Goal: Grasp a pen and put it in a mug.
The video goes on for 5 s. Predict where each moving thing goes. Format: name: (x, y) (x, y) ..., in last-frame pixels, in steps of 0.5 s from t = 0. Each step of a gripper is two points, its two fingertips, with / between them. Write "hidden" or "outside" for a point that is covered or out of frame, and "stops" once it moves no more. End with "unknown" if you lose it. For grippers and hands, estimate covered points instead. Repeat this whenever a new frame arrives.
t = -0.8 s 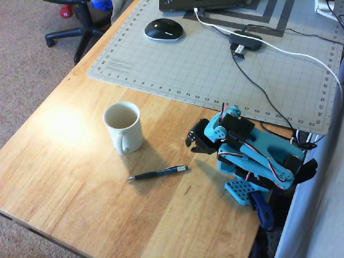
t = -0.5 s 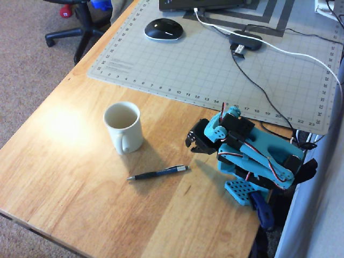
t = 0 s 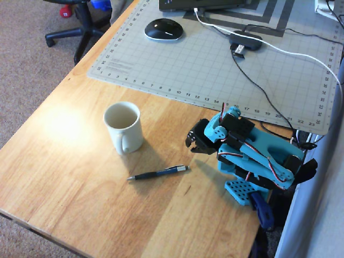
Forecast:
blue and black pen: (159, 173) (159, 173) (159, 173) (159, 173) (159, 175) (166, 176) (162, 167) (141, 131) (121, 98) (121, 104) (120, 117)
gripper: (190, 149)/(189, 148) (186, 144)/(185, 142) (172, 157)/(169, 145) (159, 179)/(161, 166) (155, 181)/(156, 177) (160, 181)/(160, 179) (160, 173)/(160, 172) (122, 139)/(123, 137) (118, 88)/(119, 87) (114, 94)/(115, 93) (113, 108)/(118, 101)

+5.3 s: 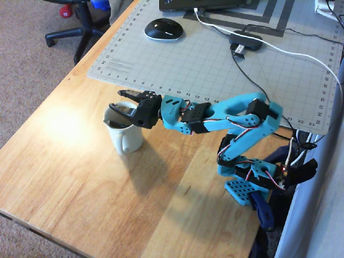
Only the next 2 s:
gripper: (109, 105)/(116, 95) (130, 122)/(130, 108) (168, 147)/(163, 142) (179, 156)/(177, 154) (185, 158)/(183, 157)

